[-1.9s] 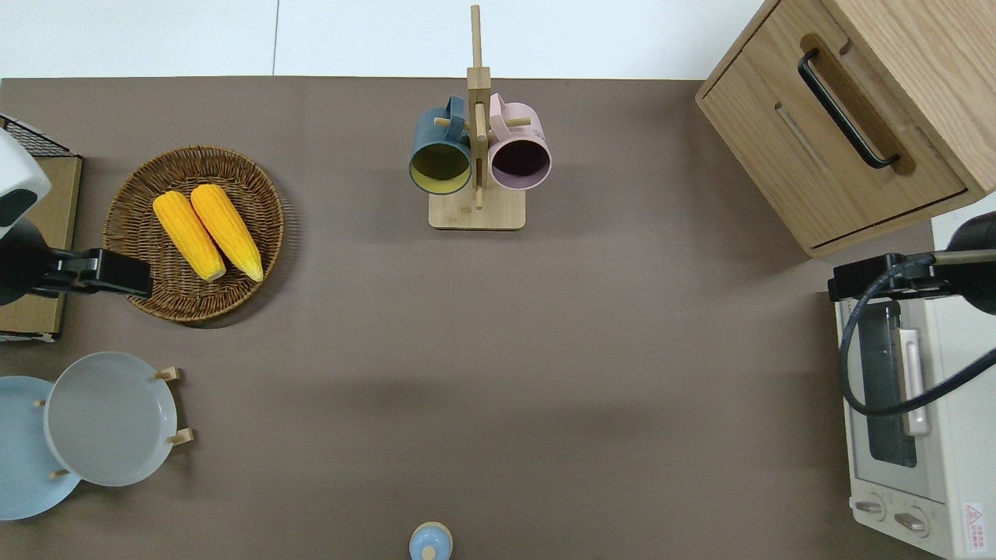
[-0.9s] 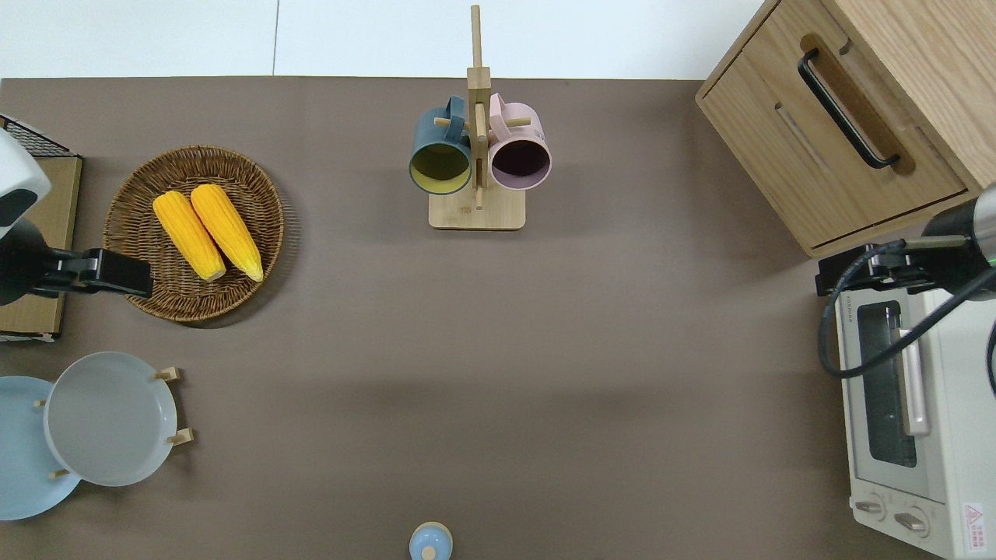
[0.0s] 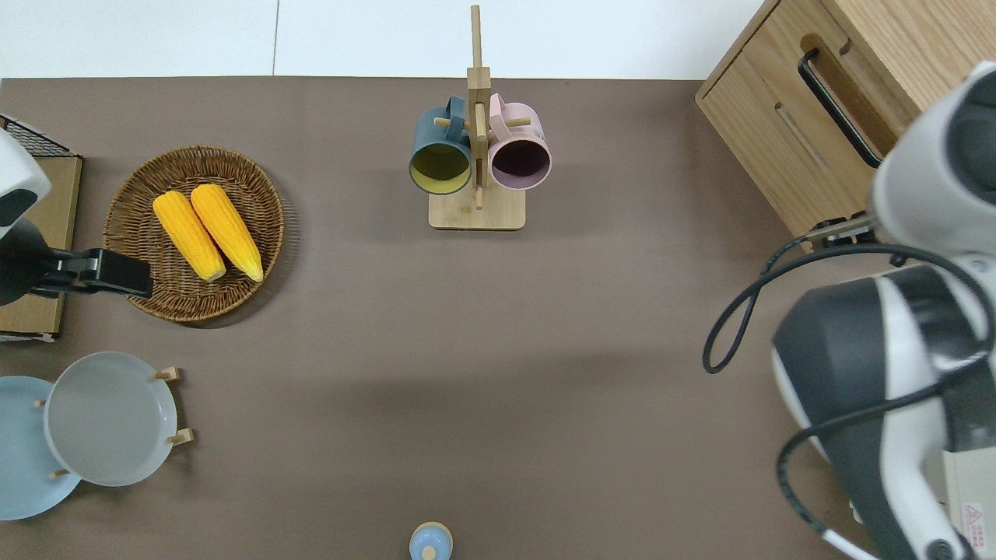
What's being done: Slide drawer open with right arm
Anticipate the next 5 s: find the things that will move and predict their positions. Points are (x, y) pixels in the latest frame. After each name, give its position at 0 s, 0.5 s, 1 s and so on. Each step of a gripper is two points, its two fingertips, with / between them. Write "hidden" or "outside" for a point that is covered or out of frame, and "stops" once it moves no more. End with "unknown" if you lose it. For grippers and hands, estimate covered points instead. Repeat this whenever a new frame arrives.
wooden drawer with black handle: (938, 65) (938, 65) (938, 65) (938, 65) (938, 65) (933, 68) (925, 73) (909, 82) (863, 108) (822, 133) (802, 143)
small green packet: hidden hidden hidden hidden hidden hidden hidden hidden hidden (782, 179) (761, 190)
right gripper: (815, 227)/(814, 249) (929, 123)/(938, 145) (873, 109)/(882, 127) (855, 94)/(863, 110) (860, 88)/(868, 102) (854, 92)/(862, 106) (840, 101)/(848, 115) (819, 113)/(827, 127) (767, 144)/(775, 157) (721, 169)/(728, 182) (698, 179)/(706, 192)

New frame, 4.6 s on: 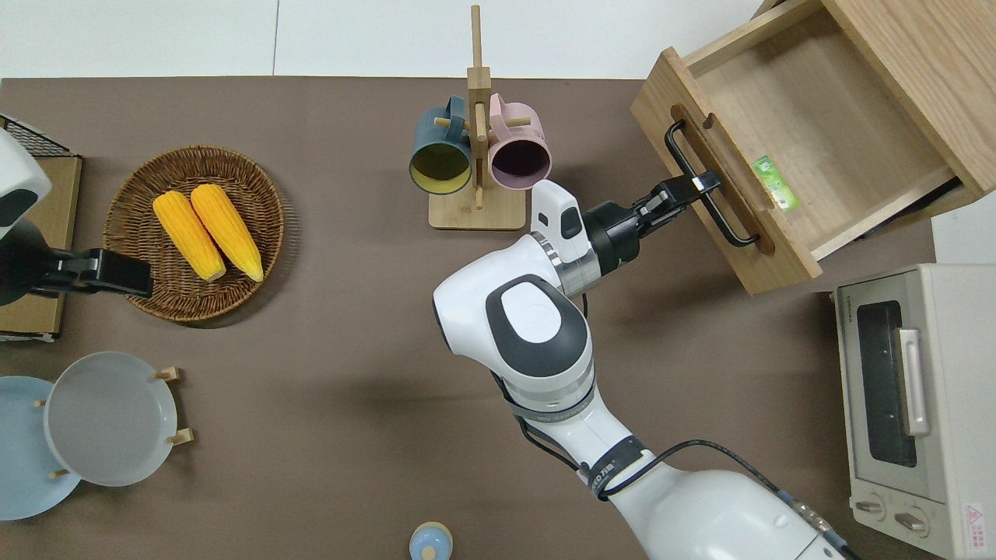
wooden drawer with black handle: (815, 137) (799, 145) (789, 153) (784, 157) stops
small green packet: (775, 184) (758, 192) (747, 202) (743, 210) stops
right gripper: (713, 173)/(721, 187) (694, 181)/(702, 194) (679, 185)/(687, 199) (663, 179)/(671, 193) (655, 179)/(662, 194) (654, 192)/(661, 208) (697, 207)/(703, 228) (703, 224)/(706, 248) (714, 227)/(714, 251) (775, 218)/(773, 244) (836, 209)/(831, 237)

